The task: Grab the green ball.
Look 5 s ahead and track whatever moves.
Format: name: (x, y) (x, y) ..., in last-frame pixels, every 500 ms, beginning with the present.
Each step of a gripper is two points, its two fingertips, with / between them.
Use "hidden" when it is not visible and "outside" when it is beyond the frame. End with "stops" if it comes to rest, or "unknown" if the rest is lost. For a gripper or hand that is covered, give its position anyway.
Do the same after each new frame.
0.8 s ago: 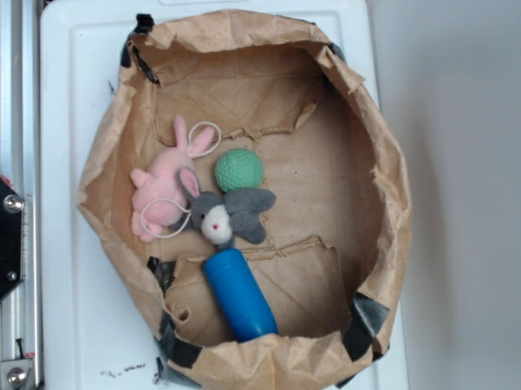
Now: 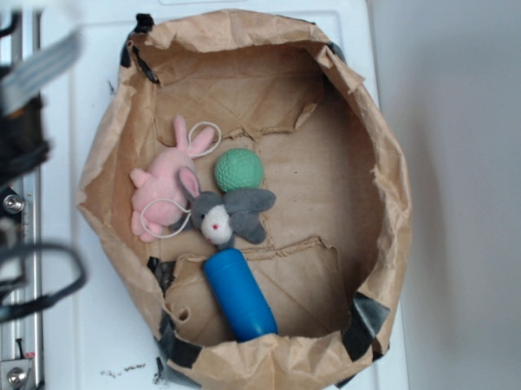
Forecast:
gray plush bunny: (225, 213) (225, 213) (225, 213) (225, 213) (225, 213) (225, 213) (225, 213) (225, 213) (222, 218) (216, 223) (213, 224)
black robot gripper: outside (99, 188)/(142, 180) (99, 188)/(142, 180) (183, 217)/(215, 209) (213, 203)/(244, 191) (240, 179)/(271, 162) (251, 171)/(279, 156) (263, 176)/(289, 161) (261, 196)/(288, 180) (252, 210)/(282, 193) (249, 211)/(278, 194)

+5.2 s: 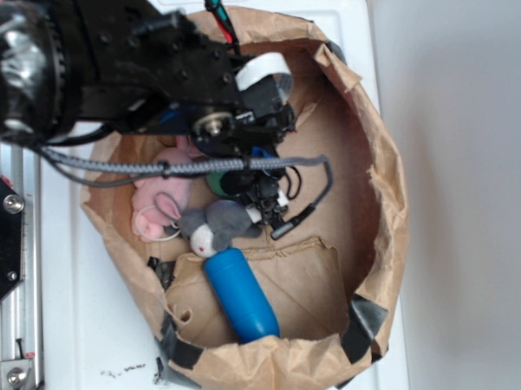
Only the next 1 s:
gray plush bunny: (212, 224) (203, 227) (194, 228)
black robot gripper: (248, 210)/(277, 193) (239, 214)/(264, 198) (234, 211)/(263, 195)

